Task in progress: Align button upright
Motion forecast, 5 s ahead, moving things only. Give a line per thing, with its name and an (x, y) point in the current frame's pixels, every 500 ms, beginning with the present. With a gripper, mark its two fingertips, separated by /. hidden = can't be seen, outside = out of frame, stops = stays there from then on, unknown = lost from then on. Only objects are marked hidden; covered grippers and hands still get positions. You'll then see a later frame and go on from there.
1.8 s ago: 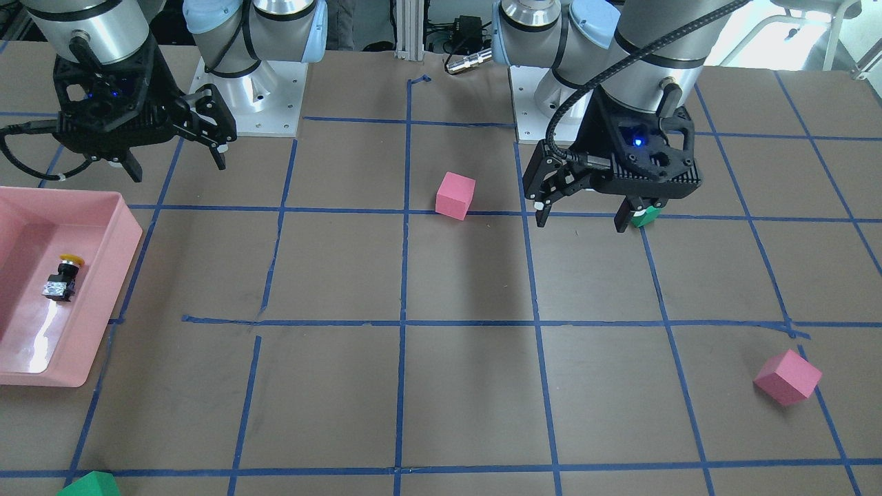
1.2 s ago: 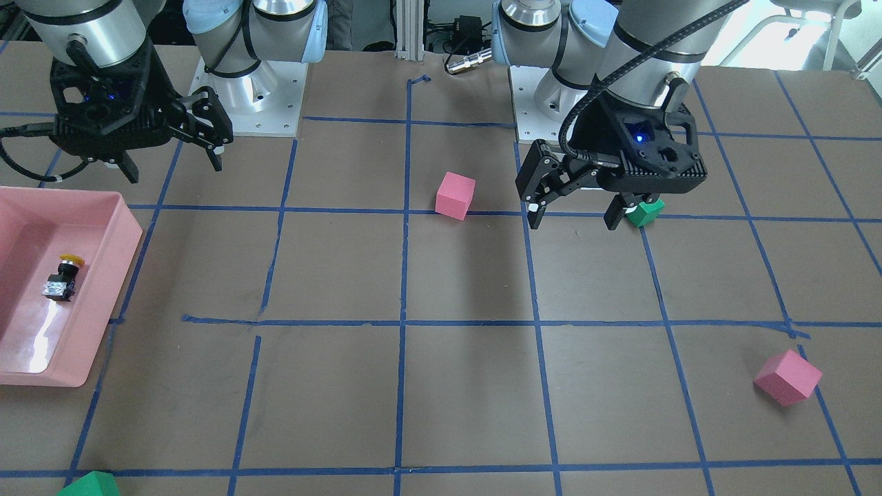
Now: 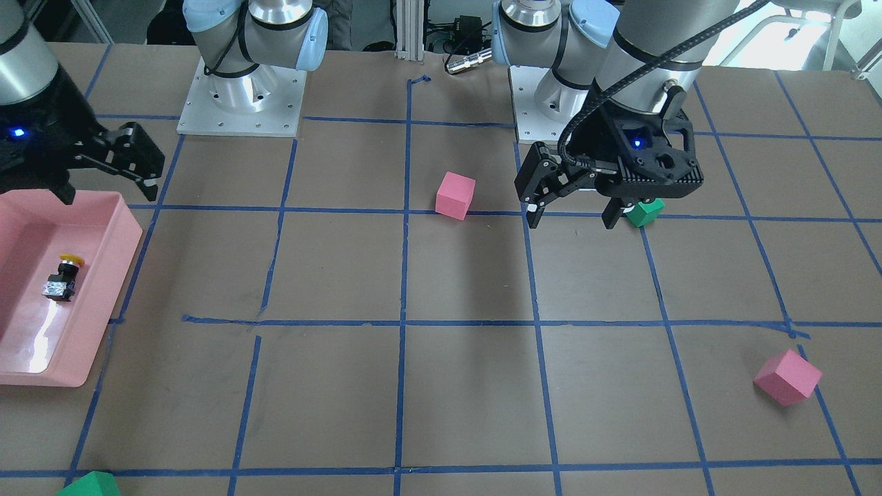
robot's left gripper: (601, 225)/(533, 224) (616, 221)/(546, 223) (618, 220)/(548, 219) (615, 219)/(545, 217) stops
robot's right gripper: (153, 195)/(76, 198) (60, 236)/outside (12, 269)/outside (39, 281)/outside (48, 290)/outside (63, 296)/(14, 293) (70, 298)/(22, 295) (73, 300)/(26, 297) stops

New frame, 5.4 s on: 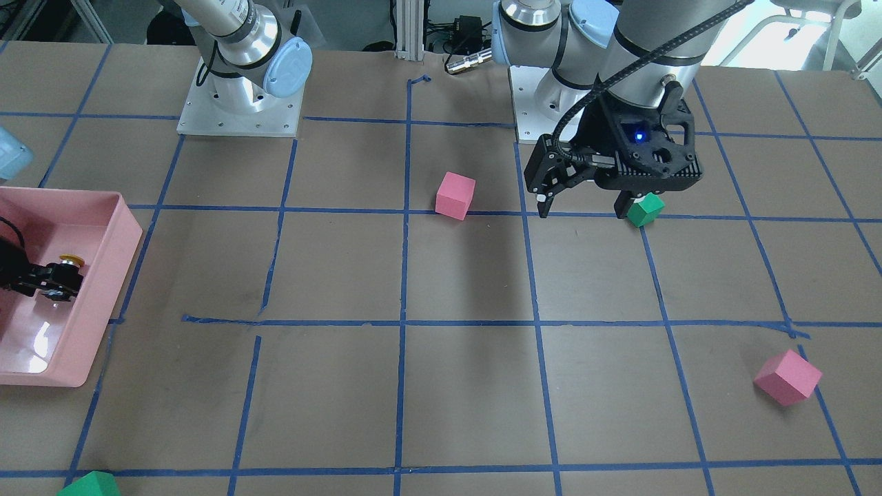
black push button with yellow cap: (63, 278) (63, 278) (57, 277) (49, 276) (29, 265) (12, 255) hidden hidden hidden hidden hidden
robot's right gripper: (84, 293)/(37, 291) (88, 290)/(42, 288) (84, 291)/(48, 290) (67, 291)/(46, 291) (51, 277)/(27, 277) (17, 271)/outside (59, 277)/(27, 280) (229, 283)/(198, 286) (359, 309)/(333, 312) (421, 312)/(398, 315) (430, 316)/(408, 319)

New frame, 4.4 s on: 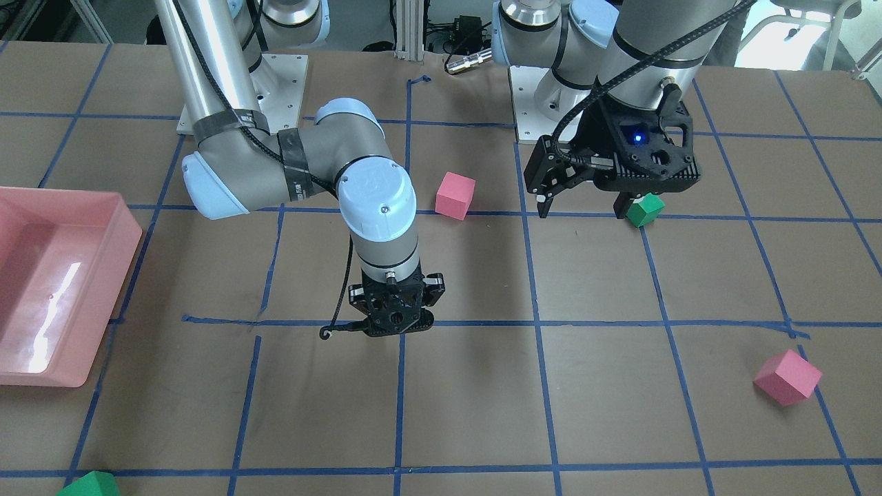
robot's left gripper: (612, 214)/(543, 213) (612, 214)/(543, 213) (612, 214)/(543, 213) (612, 215)/(543, 214) (612, 215)/(543, 214) (611, 215)/(542, 214) (603, 216)/(537, 215) (594, 222)/(531, 222) (570, 237)/(512, 244) (515, 239)/(464, 255) (472, 249)/(429, 271)
robot's right gripper: (413, 310)/(390, 313) (430, 317)/(408, 320) (428, 313)/(407, 316) (431, 307)/(404, 311) (443, 300)/(393, 308) (440, 297)/(387, 306) (390, 287)/(332, 298) (286, 226)/(218, 238) (260, 182)/(186, 194) (259, 180)/(185, 192) (251, 182)/(176, 193)

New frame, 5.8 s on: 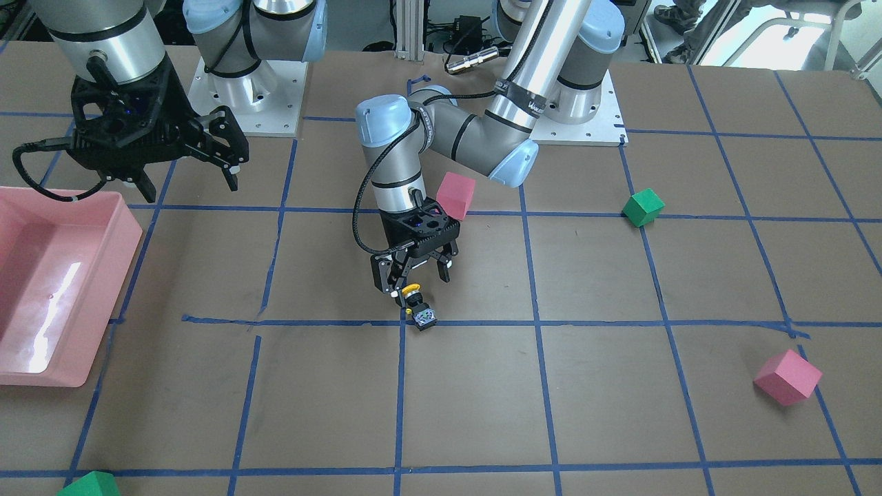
black push button with yellow cap: (419, 307) (420, 307) (421, 306) (421, 308) (419, 315) (417, 322) (409, 307) (402, 294) (401, 299) (400, 304) (400, 309)
robot's left gripper: (443, 280)/(403, 303) (435, 291)/(398, 311) (430, 297)/(404, 312) (423, 301)/(406, 308) (417, 306)/(400, 312) (415, 311)/(400, 318) (394, 291)/(386, 303) (399, 283)/(395, 298) (397, 284)/(392, 299) (395, 295)/(389, 310) (398, 296)/(390, 318)
robot's right gripper: (233, 186)/(158, 197) (211, 191)/(136, 201) (204, 193)/(129, 203) stops

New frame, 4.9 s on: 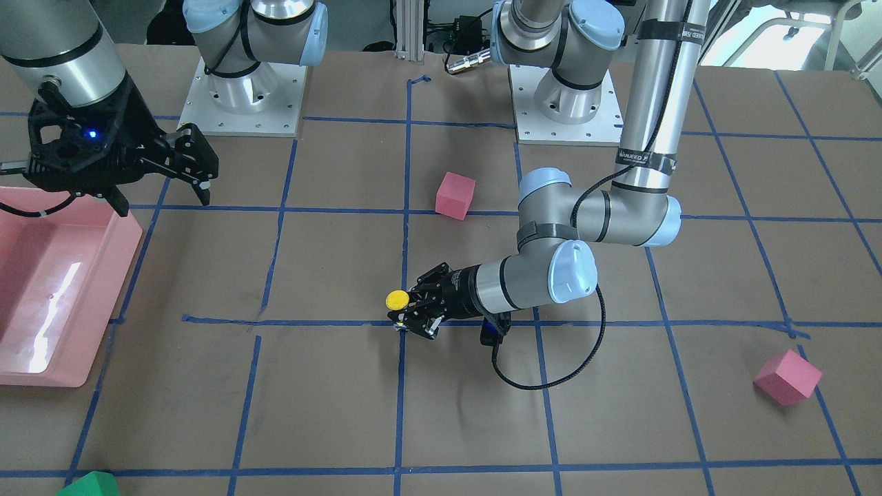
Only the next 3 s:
robot's left gripper: (397, 298)/(390, 317) (406, 289)/(391, 332) (418, 283)/(399, 324) (466, 224)/(423, 256) (549, 169)/(489, 185) (610, 167)/(545, 171) (626, 185)/(561, 186)
robot's right gripper: (204, 199)/(129, 209) (204, 199)/(128, 209) (205, 198)/(129, 208) (214, 194)/(137, 205) (259, 181)/(182, 193) (269, 182)/(194, 193) (269, 183)/(195, 193)

